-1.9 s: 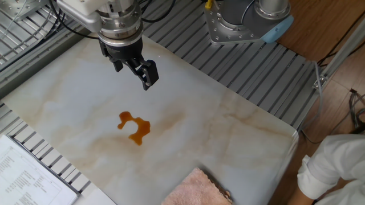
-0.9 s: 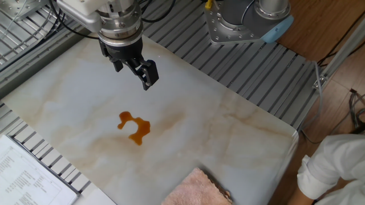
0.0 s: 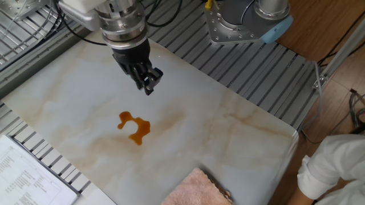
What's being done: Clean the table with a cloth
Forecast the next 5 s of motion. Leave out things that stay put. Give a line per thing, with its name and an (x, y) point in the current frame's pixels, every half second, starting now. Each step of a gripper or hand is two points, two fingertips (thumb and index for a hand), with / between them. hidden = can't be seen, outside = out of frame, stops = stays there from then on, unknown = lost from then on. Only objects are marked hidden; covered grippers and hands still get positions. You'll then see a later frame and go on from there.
pink cloth: (197, 192) (197, 192) (197, 192) (197, 192) (197, 192) (197, 192) (197, 192) (197, 192) (197, 192) (196, 192) (186, 186)
gripper: (148, 90)/(145, 88) (154, 100)/(150, 97) (154, 98)/(150, 95) (160, 111)/(151, 106) (165, 126)/(156, 120) (173, 151)/(161, 142) (181, 166)/(165, 154) (188, 183)/(171, 169) (194, 199)/(178, 184) (183, 200)/(178, 196) (168, 189)/(168, 188)

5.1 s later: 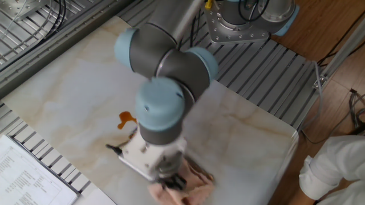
pink cloth: (182, 183) (177, 174) (173, 166) (165, 155) (163, 154) (156, 147) (155, 145) (159, 152) (155, 148) (145, 139) (142, 134)
human hand: outside outside (198, 153)/(193, 139) (167, 146)/(161, 137) (163, 146)/(163, 137) (159, 138)/(153, 129) (160, 136)/(154, 129) (164, 142)/(159, 136) (163, 140)/(157, 135) (170, 143)/(160, 134) (197, 164)/(189, 162)
gripper: (166, 186)/(166, 186) (161, 172)/(161, 172) (159, 165)/(159, 165) (147, 148)/(147, 147) (141, 141)/(140, 140) (139, 138)/(139, 138) (133, 129)/(132, 129) (139, 138)/(139, 138) (137, 135)/(136, 135) (132, 130)/(131, 130) (129, 126)/(128, 126)

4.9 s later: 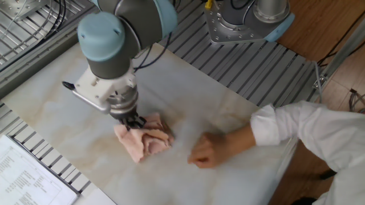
pink cloth: (144, 137) (135, 126) (125, 114) (113, 98) (115, 97) (123, 103) (124, 103) (129, 108) (133, 112) (130, 118) (107, 112)
gripper: (129, 127)/(129, 127) (118, 115)/(118, 115) (111, 107)/(110, 107) (95, 89)/(94, 89) (103, 96)/(102, 95) (116, 109)/(116, 109) (112, 101)/(111, 100) (118, 109)/(118, 109) (124, 110)/(124, 110) (117, 119)/(117, 119) (91, 112)/(91, 112)

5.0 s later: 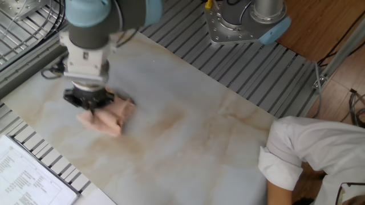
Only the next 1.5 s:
pink cloth: (107, 112) (111, 113) (115, 114) (117, 114)
gripper: (93, 114)/(93, 114) (96, 106)/(96, 106) (128, 113)/(101, 108) (134, 106)/(105, 101)

